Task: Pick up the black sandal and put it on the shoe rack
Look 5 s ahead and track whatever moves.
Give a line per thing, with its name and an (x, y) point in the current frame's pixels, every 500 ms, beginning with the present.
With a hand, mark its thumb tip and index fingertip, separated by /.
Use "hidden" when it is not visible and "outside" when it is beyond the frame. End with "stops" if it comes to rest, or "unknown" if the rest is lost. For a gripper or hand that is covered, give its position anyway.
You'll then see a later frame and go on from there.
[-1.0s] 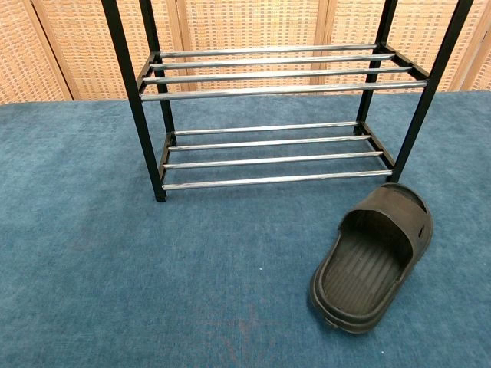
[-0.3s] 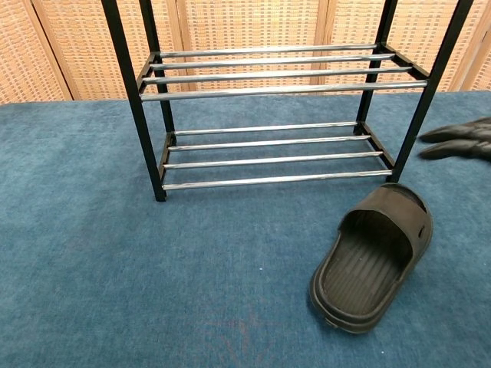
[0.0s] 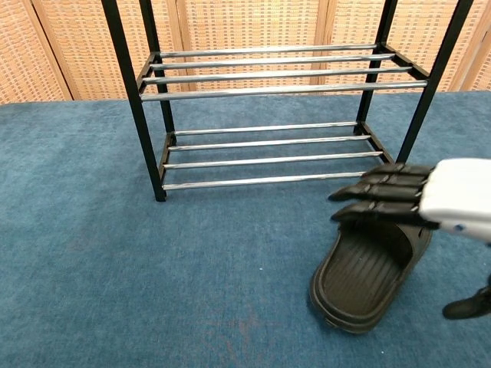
black sandal: (372, 257) (372, 257) (372, 257) (372, 263) (383, 260) (374, 186) (310, 99) (312, 63) (319, 44) (325, 35) (325, 41)
five-fingered robot hand: (444, 312)/(331, 218) (421, 309)/(313, 244) (407, 314)/(302, 265) (395, 317)/(307, 277) (417, 315)/(321, 278) (424, 246)/(306, 214) (350, 158)/(245, 143) (343, 109)/(260, 102) (347, 83)/(269, 74) (358, 72)/(278, 63) (365, 76)/(280, 62)

